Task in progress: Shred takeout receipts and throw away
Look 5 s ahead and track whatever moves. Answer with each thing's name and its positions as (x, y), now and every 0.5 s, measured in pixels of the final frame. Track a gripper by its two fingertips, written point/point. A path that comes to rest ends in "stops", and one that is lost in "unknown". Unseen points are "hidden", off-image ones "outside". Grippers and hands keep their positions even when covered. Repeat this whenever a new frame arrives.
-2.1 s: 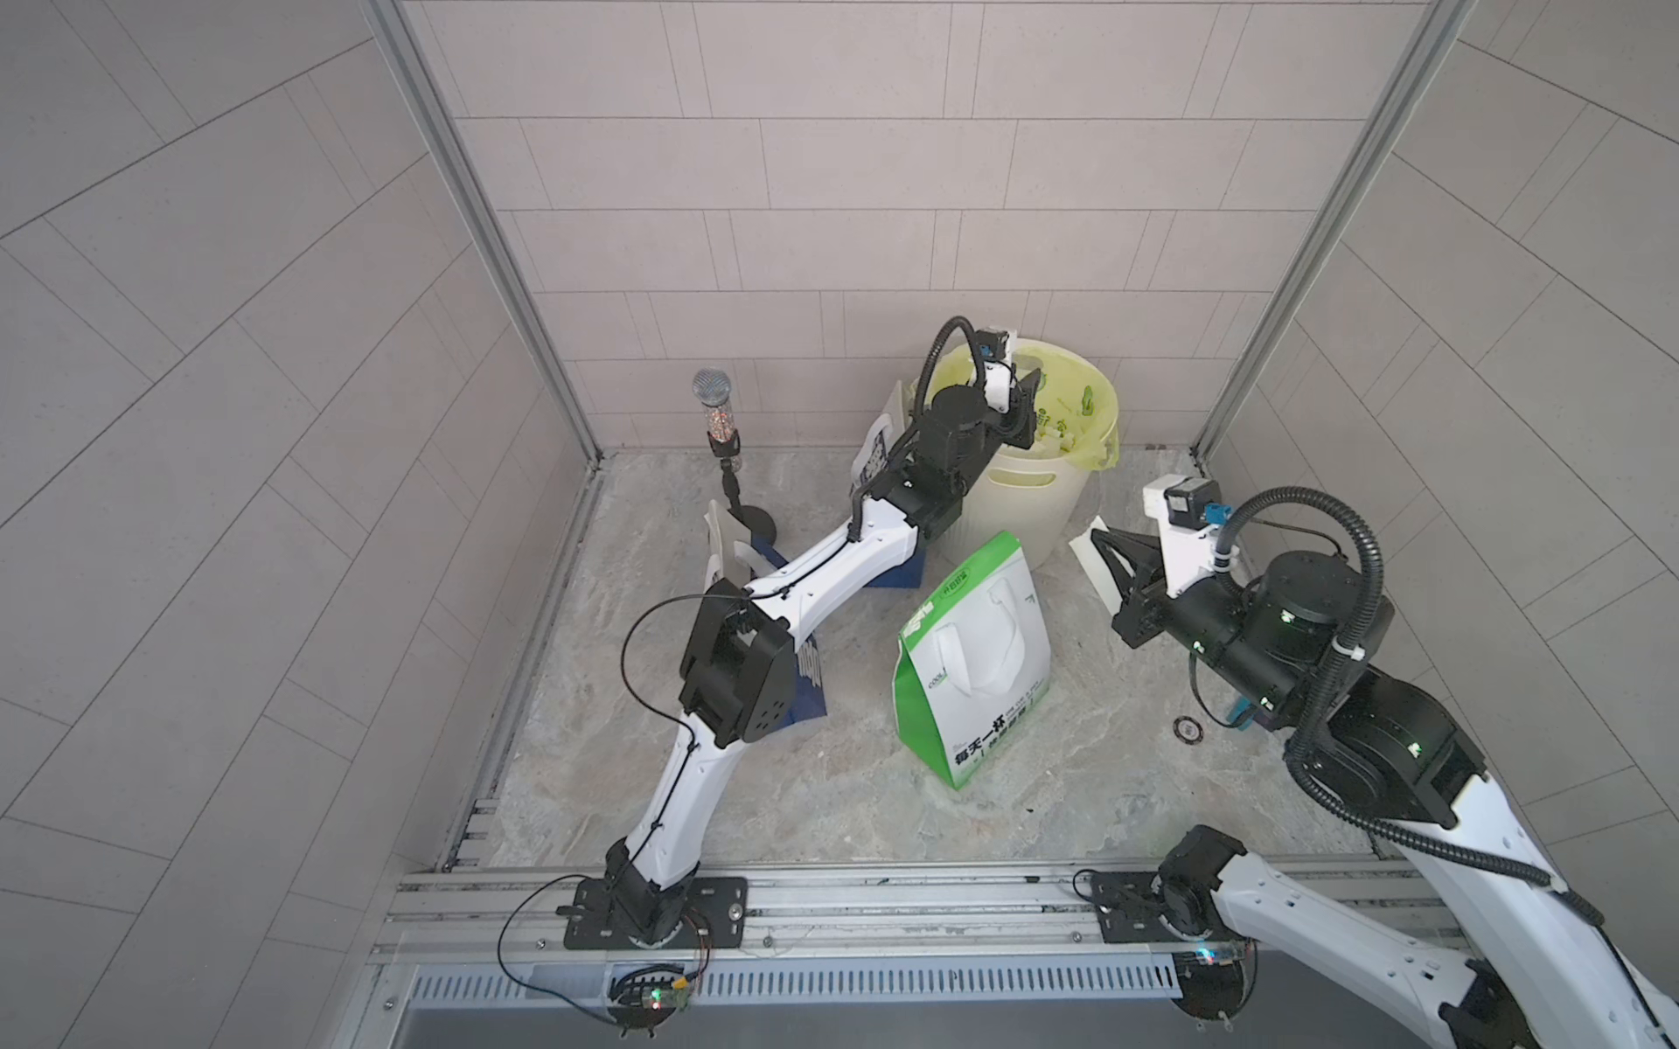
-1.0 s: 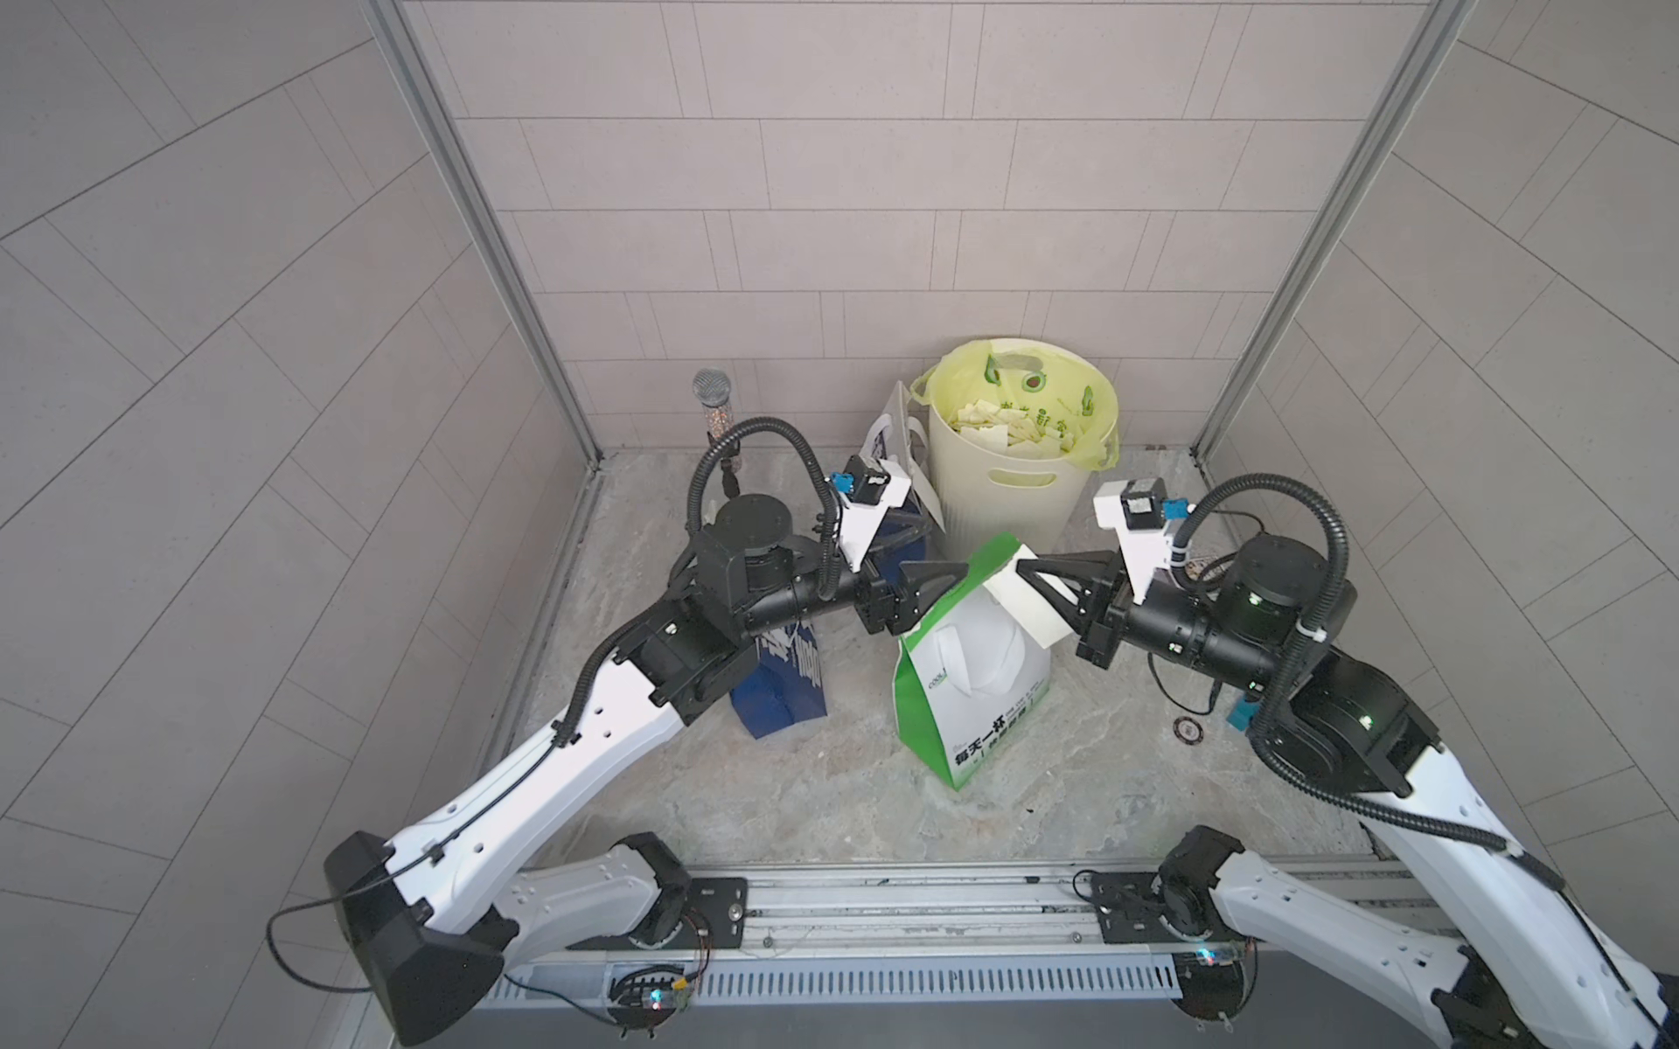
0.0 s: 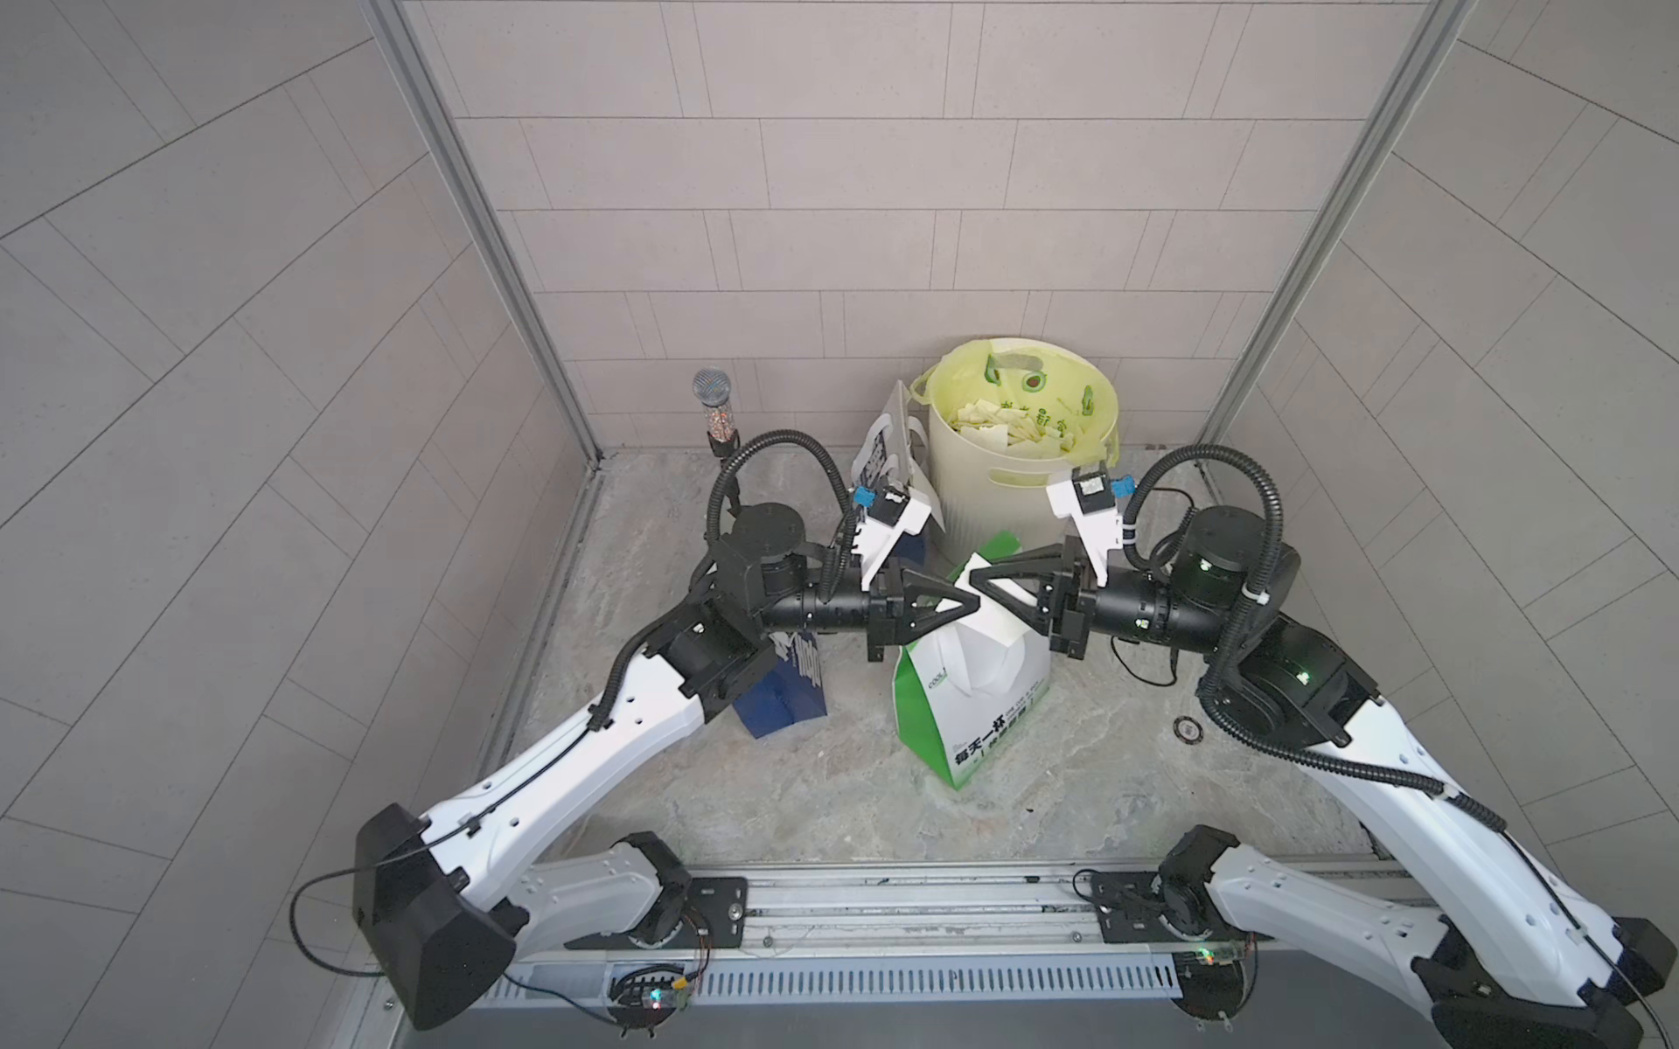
white receipt piece: (994, 608) (979, 614) (986, 650) (988, 654) (985, 650) (963, 620) (944, 589) (937, 565) (929, 542) (943, 536) (983, 553)
robot's left gripper: (978, 602)/(978, 604) (962, 616)/(963, 618) (965, 643)/(965, 645) (967, 645)/(968, 646) (966, 649)/(967, 650) (963, 617)/(964, 620) (922, 573)/(924, 575) (919, 533)/(921, 534) (918, 530)/(920, 531) (932, 522)/(934, 523) (986, 545)/(987, 547)
robot's right gripper: (970, 578)/(971, 573) (986, 601)/(1004, 566) (964, 630)/(970, 615) (961, 634)/(966, 624) (958, 626)/(958, 625) (971, 586)/(971, 585) (1055, 526)/(1056, 526) (1029, 374)/(1030, 374) (1012, 362)/(1043, 362) (1028, 431)/(1062, 416) (1012, 570)/(1028, 551)

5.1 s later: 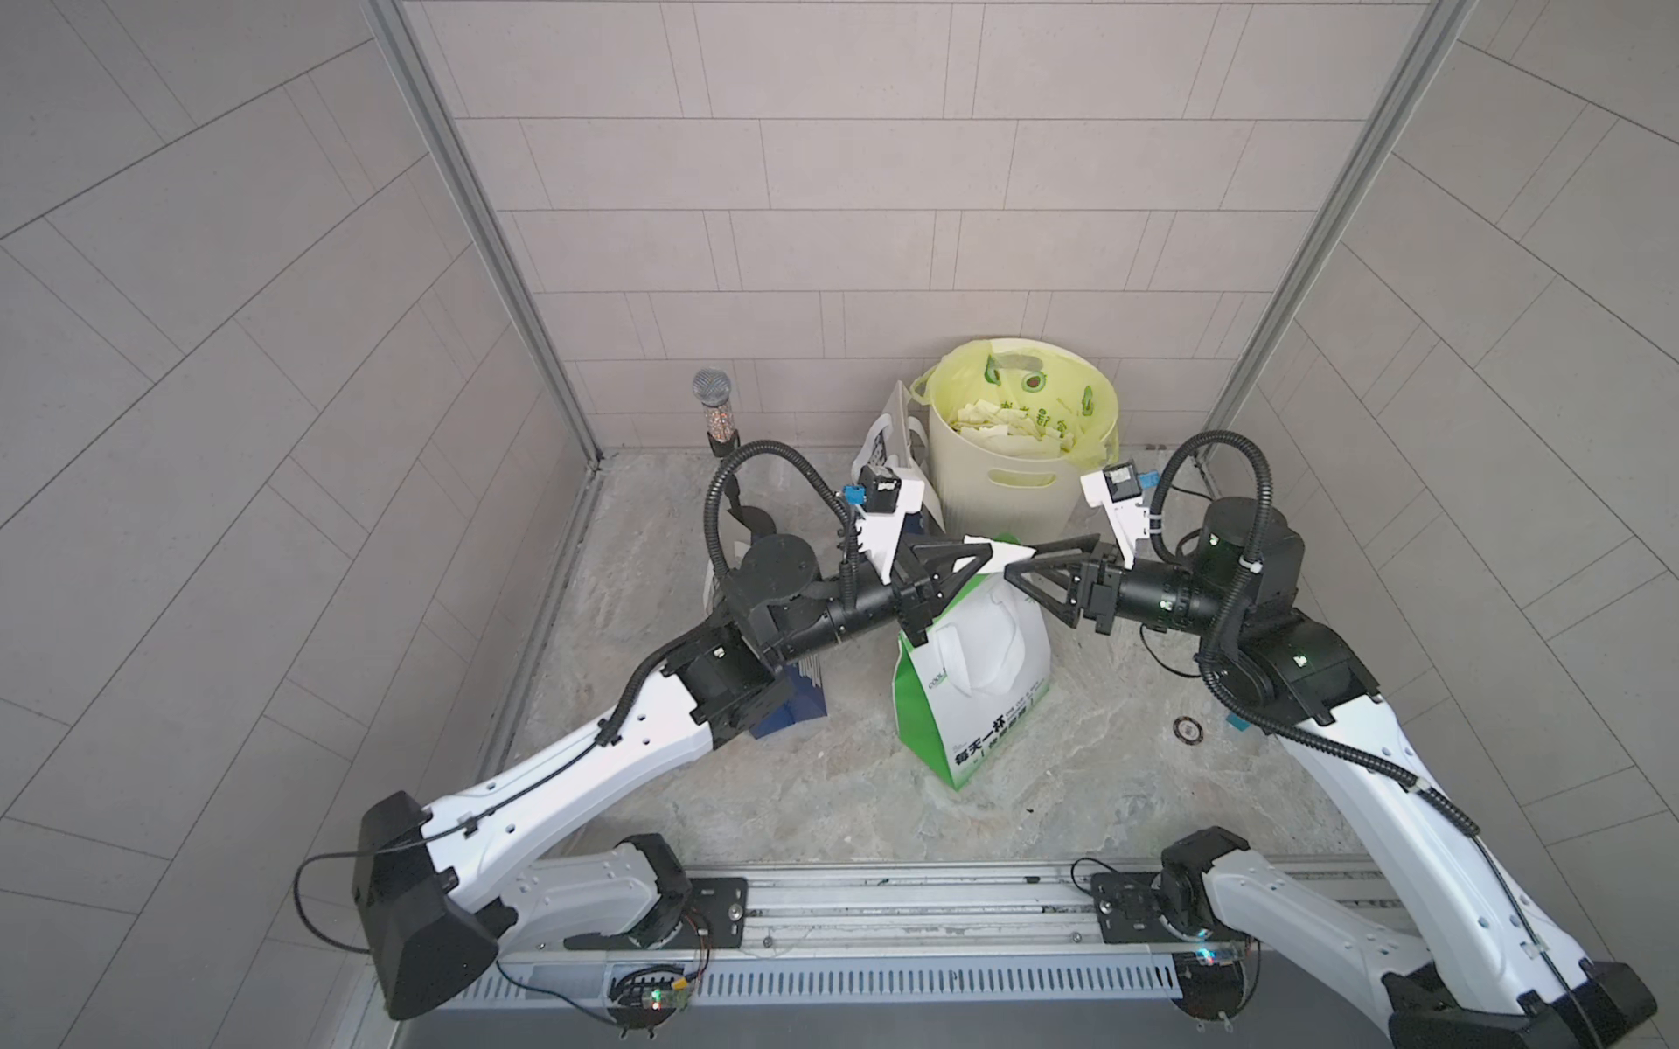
white receipt piece: (992, 556) (991, 551) (976, 501) (1034, 383) hidden (997, 433) (997, 433) (997, 433) (997, 433) (997, 433) hidden
white paper receipt: (923, 490) (923, 490) (923, 490) (923, 490) (923, 490) (923, 490) (923, 490) (923, 490) (918, 490) (889, 493) (875, 488)
robot's left gripper: (988, 547)/(990, 548) (991, 550)/(992, 551) (938, 527)/(980, 553) (833, 527)/(886, 535) (808, 536)/(863, 540) (820, 492)/(875, 493) (877, 438)/(925, 436) (883, 422)/(915, 420) (894, 427)/(907, 426) (881, 425)/(883, 425) (861, 403)/(863, 403)
robot's right gripper: (1007, 571)/(1019, 556) (1009, 557)/(1009, 557) (1003, 506)/(1003, 506) (1051, 392)/(1052, 392) (1026, 401)/(1053, 401) (1065, 434)/(1099, 431) (1101, 522)/(1137, 519) (1107, 535)/(1141, 533) (1105, 540)/(1138, 538) (1083, 546)/(1112, 543) (948, 547)/(970, 535)

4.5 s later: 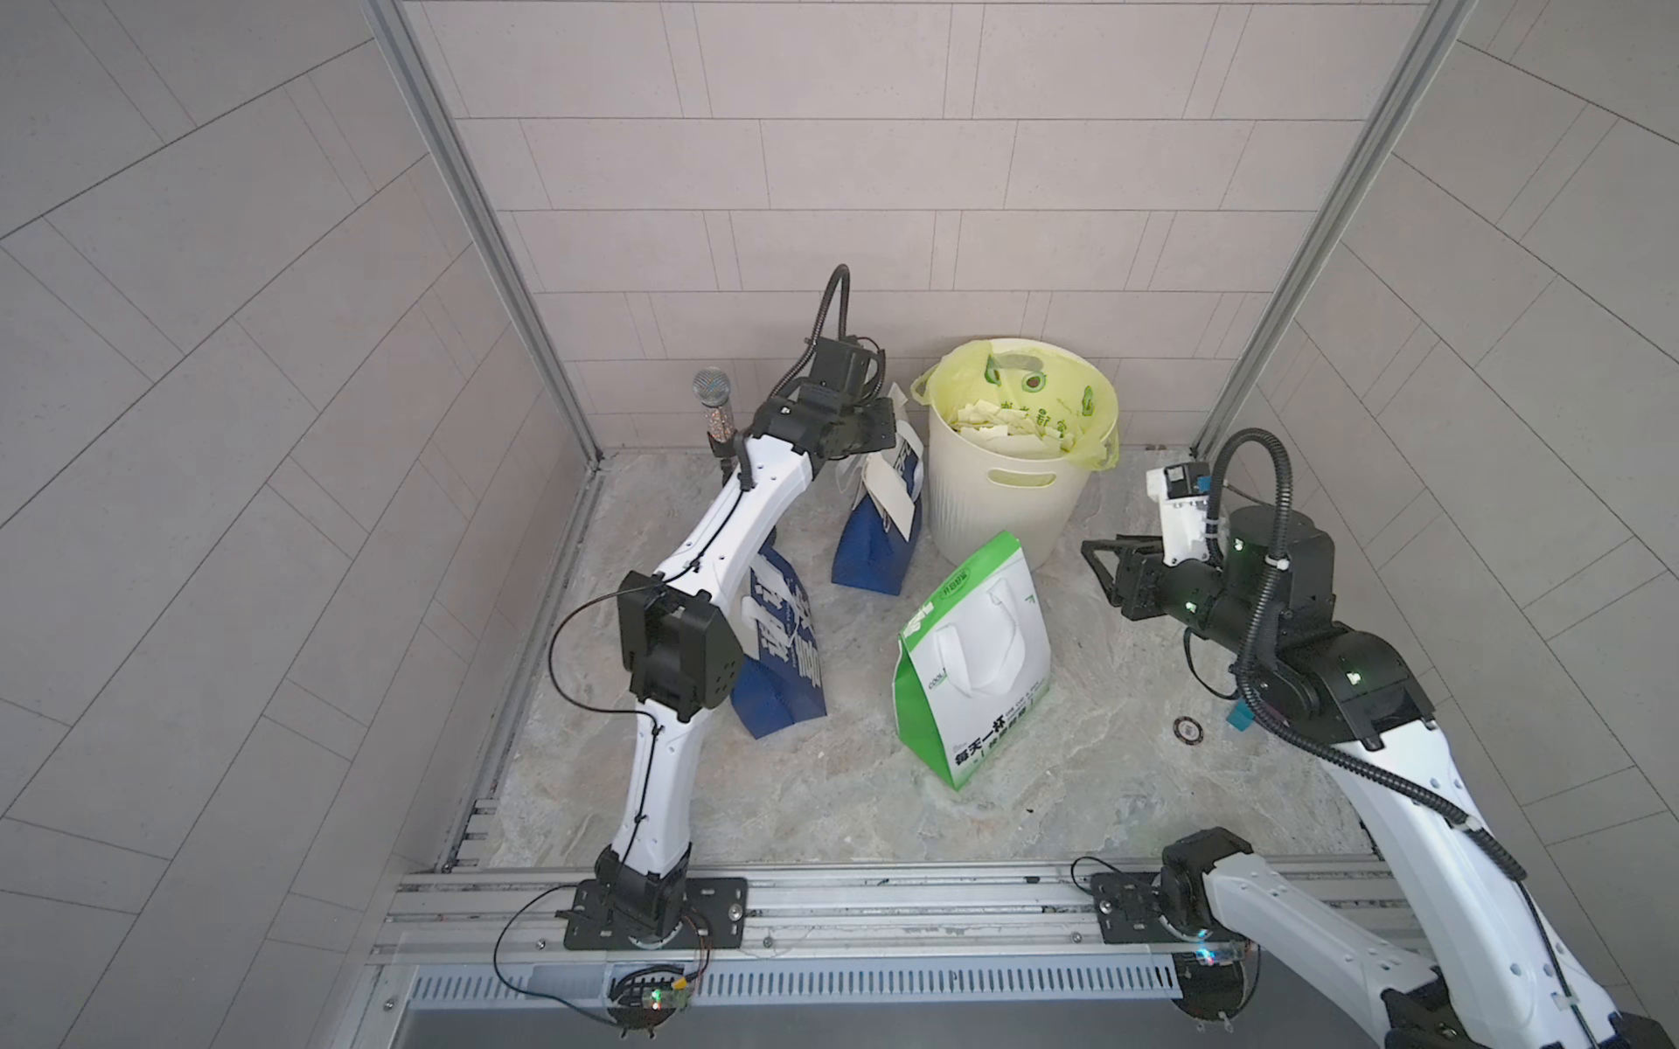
white paper receipt: (889, 493) (875, 488) (860, 483) (857, 474) (851, 462) (859, 463) (866, 461) (888, 470) (944, 482) (980, 518) (960, 511)
blue and white takeout bag: (881, 498) (878, 481) (874, 464) (864, 472) (843, 478) (856, 483) (851, 499) (865, 524) stops
robot's left gripper: (881, 425)/(883, 425) (861, 403)/(863, 403) (851, 406)/(853, 405) (824, 404)/(825, 403) (819, 397)/(820, 396) (820, 406)/(821, 405) (825, 424)/(827, 423) (840, 453)/(842, 452) (821, 454)/(849, 442) (809, 420)/(844, 427) (883, 492)/(903, 495)
robot's right gripper: (1083, 546)/(1112, 543) (948, 547)/(970, 535) (884, 500)/(908, 497) (878, 490)/(908, 495) (863, 490)/(889, 500) (871, 474)/(881, 478) (887, 472)/(888, 472) (886, 483)/(887, 483) (969, 494)/(970, 494) (994, 552)/(994, 551) (982, 541)/(982, 540)

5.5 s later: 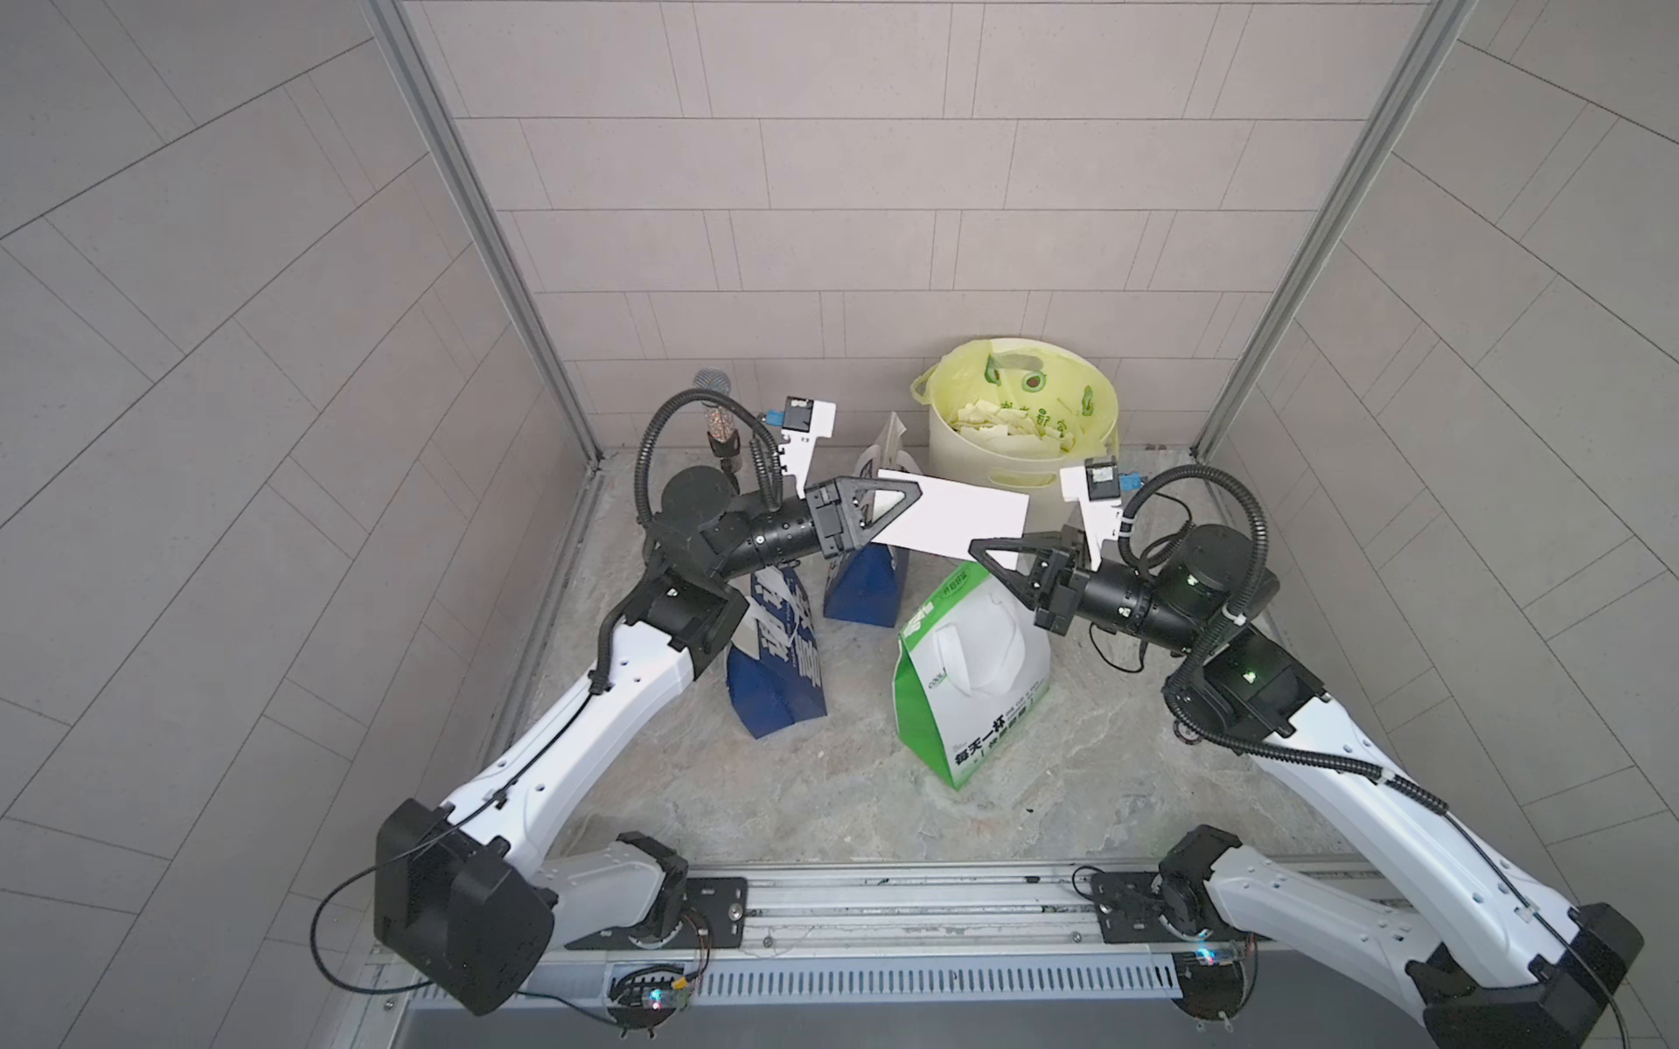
white paper receipt: (950, 519) (944, 540) (940, 572) (945, 577) (947, 580) (947, 584) (949, 595) (948, 596) (950, 590) (1015, 564) (1073, 506)
robot's left gripper: (915, 490)/(920, 491) (923, 503)/(923, 503) (926, 540)/(927, 540) (934, 532)/(934, 533) (934, 540)/(934, 541) (934, 543)/(934, 543) (934, 551)/(934, 552) (931, 549)/(932, 552) (936, 540)/(937, 540) (895, 510)/(897, 509) (954, 393)/(956, 393)
robot's right gripper: (971, 545)/(971, 545) (976, 556)/(1000, 534) (946, 558)/(975, 531) (934, 563)/(944, 549) (966, 547)/(980, 522) (955, 561)/(959, 548) (946, 557)/(946, 557) (944, 558)/(944, 558) (947, 553)/(947, 552) (1001, 529)/(1001, 528) (1068, 468)/(1069, 468)

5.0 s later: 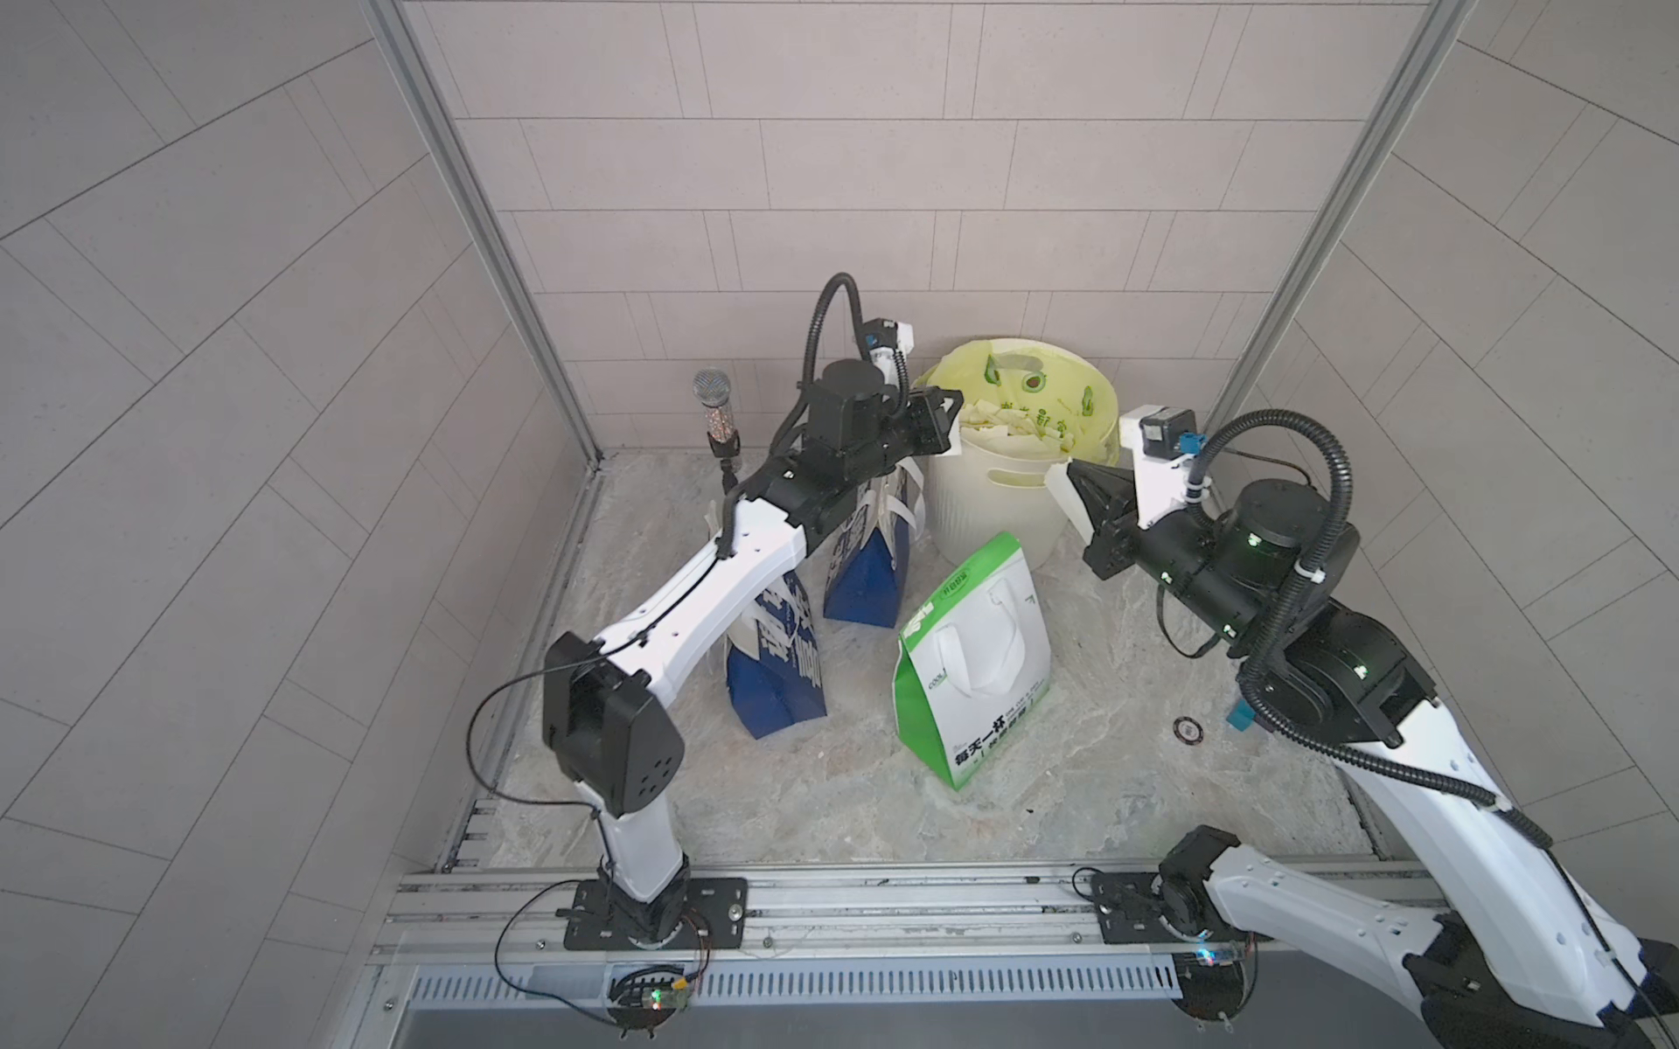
white paper receipt: (1073, 506) (1082, 513) (1085, 522) (1064, 535) (1015, 572) (996, 587) (994, 587) (989, 577) (994, 582) (989, 582) (977, 579)
robot's left gripper: (954, 393)/(955, 393) (974, 341)/(985, 340) (960, 349)/(1001, 349) (946, 363)/(987, 375) (942, 507)/(968, 547) (961, 577)/(962, 580) (957, 582)/(958, 584) (952, 581)/(952, 583) (952, 582)/(952, 583) (951, 546)/(967, 583) (968, 541)/(974, 561)
robot's right gripper: (1068, 468)/(1069, 468) (1084, 476)/(1085, 476) (1090, 478)/(1091, 477) (1068, 491)/(1069, 491) (996, 537)/(996, 536) (966, 556)/(966, 556) (966, 566)/(980, 540) (993, 574)/(1001, 558) (1000, 561)/(1002, 558) (992, 558)/(992, 558) (979, 551)/(979, 551)

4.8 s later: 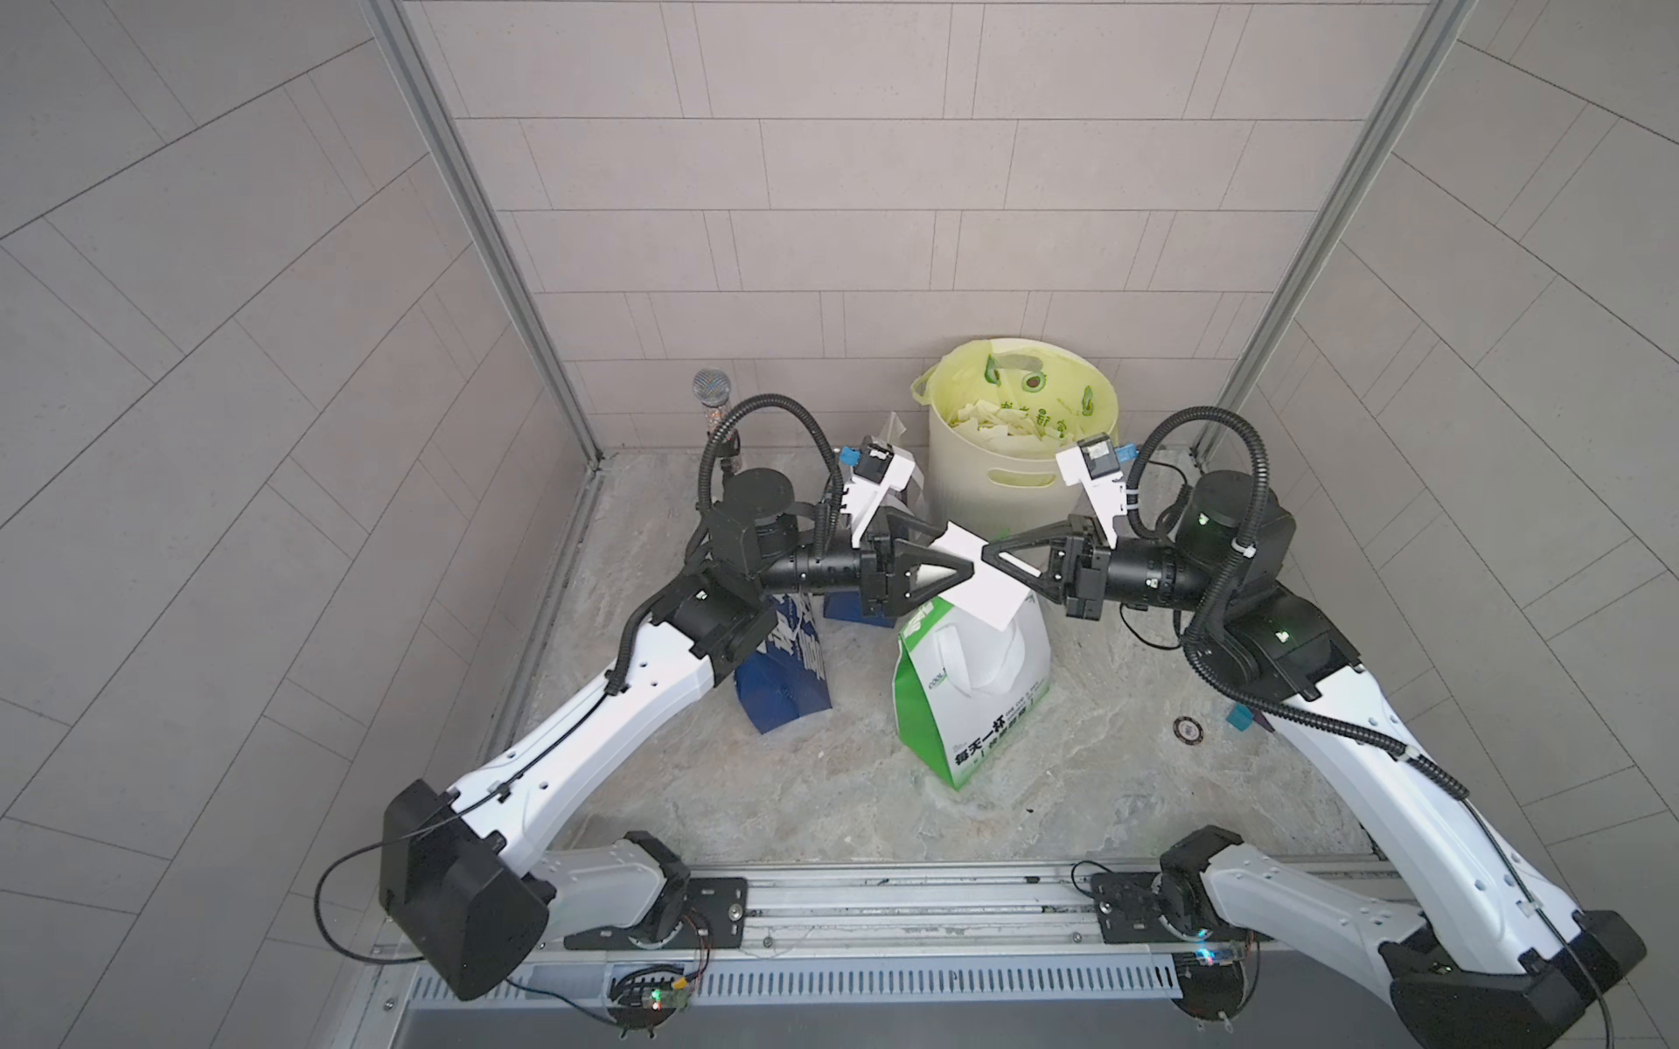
white paper receipt: (981, 577) (972, 581) (968, 584) (972, 585) (952, 581) (929, 559) (897, 551) (892, 548) (914, 552) (939, 564) (981, 503)
robot's left gripper: (961, 544)/(972, 571) (973, 540)/(976, 552) (974, 545)/(976, 552) (978, 542)/(979, 543) (955, 544)/(956, 544) (941, 520)/(943, 520) (901, 508)/(902, 508) (888, 504)/(890, 504) (919, 508)/(921, 508) (955, 525)/(957, 526) (927, 515)/(949, 522)
robot's right gripper: (983, 552)/(983, 552) (973, 560)/(973, 559) (973, 559)/(973, 559) (979, 553)/(979, 553) (1008, 521)/(1009, 521) (1031, 403)/(1032, 403) (1020, 379)/(1031, 378) (1015, 393)/(1040, 388) (980, 571)/(996, 555) (962, 575)/(965, 568) (969, 538)/(969, 537)

